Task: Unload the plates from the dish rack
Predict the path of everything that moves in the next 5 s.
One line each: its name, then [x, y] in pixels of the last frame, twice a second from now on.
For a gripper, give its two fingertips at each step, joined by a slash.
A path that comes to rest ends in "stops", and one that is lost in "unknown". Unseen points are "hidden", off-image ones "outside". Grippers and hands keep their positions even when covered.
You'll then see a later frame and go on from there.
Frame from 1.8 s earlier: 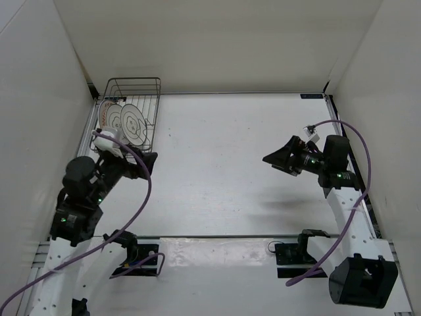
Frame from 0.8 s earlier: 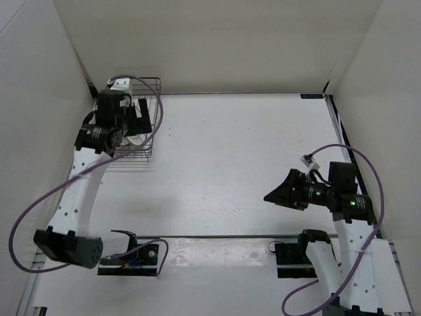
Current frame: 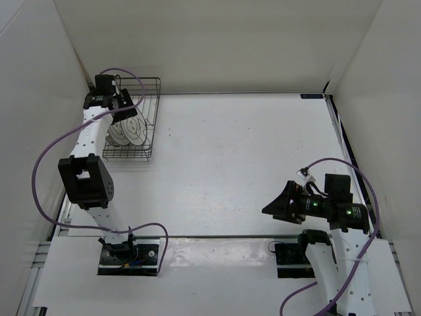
white plate with dark rim: [134, 124] [134, 124] [135, 124] [144, 104] [156, 77] [190, 126] [217, 171] [226, 179] stops
robot's left gripper: [114, 122]/[132, 115] [118, 124]/[131, 119] [121, 122]/[124, 121] [127, 111]/[128, 111] [140, 84]/[141, 84] [181, 121]/[182, 121] [206, 172]/[207, 171] [211, 177]/[214, 176] [199, 176]/[213, 172] [154, 120]/[175, 115] [108, 122]/[130, 114]
robot's right gripper: [263, 210]/[273, 215] [263, 210]/[273, 216] [262, 211]/[273, 217] [262, 211]/[273, 217] [262, 212]/[272, 219] [264, 212]/[276, 220] [263, 216]/[275, 223] stops

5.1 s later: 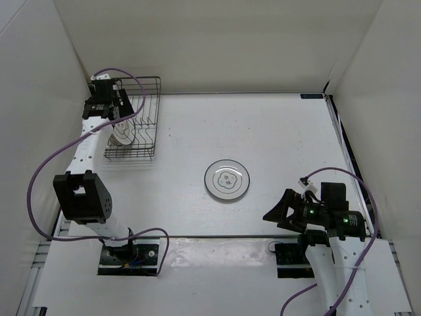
white plate with dark rim: [121, 124] [121, 124] [121, 124] [121, 124] [121, 122] [128, 90] [164, 84] [217, 157] [228, 177] [226, 181] [222, 176]
robot's left gripper: [105, 121]/[127, 114] [104, 121]/[125, 116] [109, 129]/[125, 124] [111, 128]/[115, 127] [112, 127]/[114, 126] [114, 103]/[116, 103] [144, 90]/[146, 89] [202, 167]/[203, 167] [212, 180]/[213, 179] [208, 184]/[218, 180] [202, 170]/[220, 167]

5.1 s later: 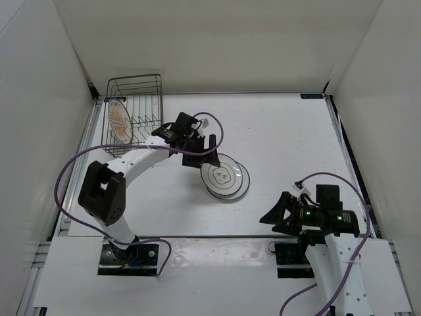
white plate with dark rim: [222, 174] [223, 177] [223, 177] [227, 178] stops
plate with orange sunburst pattern: [120, 122] [120, 122] [120, 122] [120, 122] [120, 122] [120, 122] [120, 122] [121, 121] [121, 121] [121, 119] [118, 104]
robot's left gripper: [201, 167]/[219, 166] [195, 180]/[214, 182] [194, 181]/[213, 184] [205, 181]/[223, 184] [203, 178]/[221, 183] [139, 101]/[164, 100] [98, 100]/[120, 96] [106, 118]/[119, 116] [105, 119]/[108, 119] [106, 115]/[108, 115] [102, 102]/[103, 102]

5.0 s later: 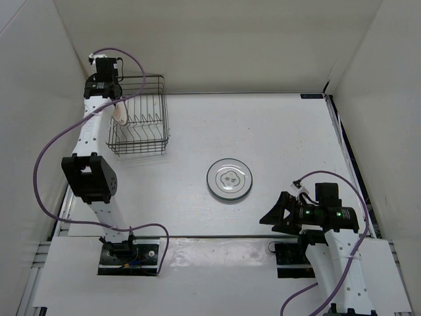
plate with orange sunburst pattern: [118, 103] [131, 98] [166, 145] [181, 194] [176, 204] stops
robot's left gripper: [101, 101]/[102, 101] [105, 91]/[106, 90] [157, 159]/[158, 159] [159, 198]/[160, 197] [151, 210]/[158, 207] [139, 212]/[159, 203] [124, 189]/[147, 185] [118, 205]/[142, 202] [106, 210]/[131, 204] [99, 214]/[122, 201] [99, 219]/[122, 204]
robot's right gripper: [260, 221]/[272, 228] [260, 221]/[272, 228] [260, 220]/[272, 228] [261, 220]/[272, 227] [261, 220]/[272, 227] [262, 207]/[274, 215] [255, 156]/[266, 162] [202, 132]/[218, 133] [174, 133]/[190, 131] [158, 127]/[171, 125] [162, 132]/[168, 131]

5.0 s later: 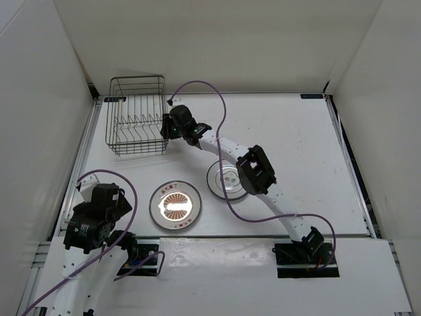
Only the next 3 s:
wire dish rack: [137, 115] [133, 117] [128, 122] [124, 127] stops
robot's left gripper: [99, 218]/[122, 204] [99, 219]/[122, 205] [99, 219]/[122, 205] [100, 219]/[122, 205] [100, 220]/[122, 205] [103, 218]/[126, 206] [131, 205]/[153, 203]
robot's right gripper: [162, 132]/[168, 131] [157, 132]/[163, 130] [153, 136]/[160, 132] [154, 131]/[154, 131] [158, 141]/[176, 134] [214, 141]/[238, 133] [274, 195]/[297, 190]

